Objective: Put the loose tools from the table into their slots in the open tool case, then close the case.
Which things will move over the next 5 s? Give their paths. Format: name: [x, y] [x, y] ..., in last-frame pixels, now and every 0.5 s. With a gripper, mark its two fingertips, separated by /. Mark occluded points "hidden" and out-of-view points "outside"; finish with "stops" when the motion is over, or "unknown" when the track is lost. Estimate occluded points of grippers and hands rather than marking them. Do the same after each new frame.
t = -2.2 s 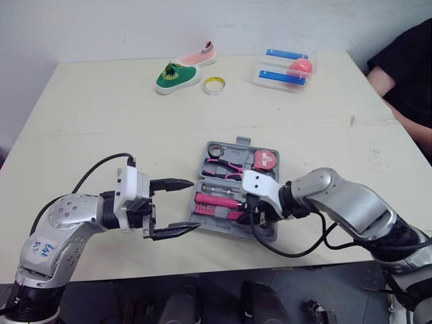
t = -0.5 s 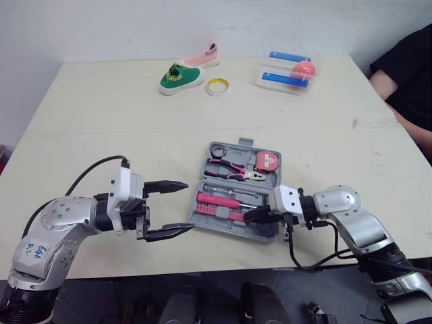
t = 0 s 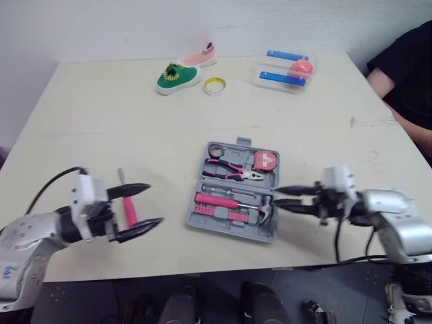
pink-handled screwdriver: [127, 200] [127, 200] [127, 200] [130, 199] [134, 195] [148, 199] [187, 208] [226, 218] [234, 222] stops
left gripper: [151, 186]/[164, 219] [9, 234]/[47, 245] [52, 216]/[89, 221] [94, 205]/[128, 205] [123, 205]/[146, 203] [143, 204]/[152, 205] [177, 207]/[180, 213] [211, 210]/[209, 221] [219, 213]/[216, 225] [225, 216]/[222, 228] [237, 197]/[231, 221]
right gripper: [273, 190]/[272, 202] [400, 189]/[377, 212] [358, 167]/[339, 194] [321, 158]/[308, 190] [298, 166]/[293, 201] [299, 170]/[294, 208] [313, 179]/[306, 216] [327, 187]/[318, 224] [328, 188]/[318, 225] [328, 189]/[317, 225] [325, 188]/[314, 224]

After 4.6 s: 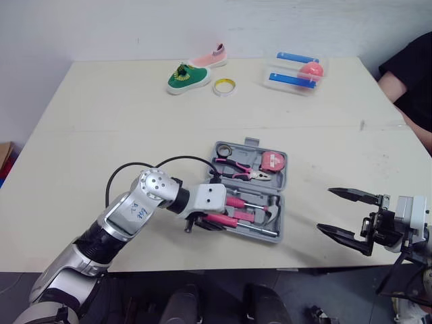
grey tool case: [240, 192] [240, 192] [240, 192] [240, 192] [240, 192] [240, 195] [241, 194] [241, 193] [240, 192] [237, 200] [233, 207]
pink-handled screwdriver: [237, 224] [235, 224] [236, 225] [236, 225] [236, 225] [236, 226] [236, 225] [236, 225] [234, 225] [235, 235] [235, 245]
pink-handled hammer: [241, 205] [241, 205] [241, 205] [241, 205] [241, 205] [241, 207] [242, 205] [242, 205] [240, 205] [238, 213] [235, 221]
left gripper: [227, 216]/[224, 229] [239, 192]/[232, 219] [236, 210]/[233, 217] [232, 219]/[230, 223] [235, 218]/[233, 221] [234, 221]/[232, 225] [229, 207]/[228, 211] [194, 174]/[193, 177] [206, 177]/[205, 180] [202, 189]/[201, 192] [196, 201]/[194, 204]
right gripper: [327, 190]/[317, 225] [325, 188]/[314, 223] [324, 190]/[312, 226] [323, 195]/[311, 230] [324, 196]/[312, 232] [327, 193]/[312, 225] [331, 189]/[316, 216] [309, 196]/[301, 210] [280, 194]/[281, 198] [273, 196]/[275, 199] [266, 198]/[268, 201]

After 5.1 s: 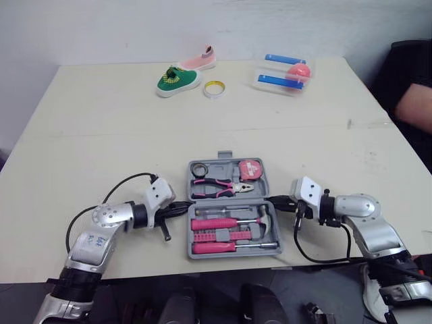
grey tool case: [232, 208] [233, 207] [236, 207] [236, 206] [236, 205] [236, 205] [235, 192] [240, 184] [240, 202] [239, 211] [242, 212]
pink-handled screwdriver: [234, 246] [235, 246] [238, 247] [238, 246] [238, 245] [238, 244] [234, 234] [239, 220] [238, 225] hidden hidden
pink-handled hammer: [233, 222] [234, 221] [237, 222] [237, 221] [237, 220] [237, 219] [235, 211] [239, 200] [238, 204] hidden hidden
left gripper: [193, 203]/[192, 207] [147, 176]/[167, 194] [164, 176]/[188, 182] [176, 179]/[193, 182] [188, 183]/[198, 181] [198, 186]/[203, 180] [198, 173]/[201, 167] [196, 166]/[200, 167] [172, 177]/[182, 189] [156, 179]/[168, 196] [188, 162]/[188, 165]
right gripper: [264, 198]/[266, 202] [308, 184]/[294, 201] [263, 177]/[265, 180] [264, 179]/[266, 182] [264, 181]/[267, 185] [265, 184]/[267, 188] [266, 172]/[269, 176] [275, 161]/[271, 165] [300, 176]/[290, 188] [314, 201]/[303, 217] [290, 247]/[290, 250]

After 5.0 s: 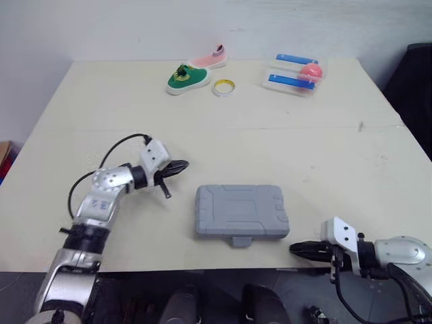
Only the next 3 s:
grey tool case: [242, 212] [229, 204] [229, 204] [232, 205] [231, 205] [228, 205] [226, 206]
left gripper: [188, 162]/[188, 165] [198, 180]/[198, 183] [197, 193]/[196, 197] [221, 185]/[221, 189] [237, 185]/[236, 188] [241, 192]/[240, 195] [244, 198]/[243, 201]
right gripper: [290, 247]/[290, 250] [273, 208]/[274, 212] [266, 181]/[267, 184] [276, 205]/[277, 209] [272, 221]/[273, 224] [257, 222]/[257, 226] [244, 223]/[245, 227]

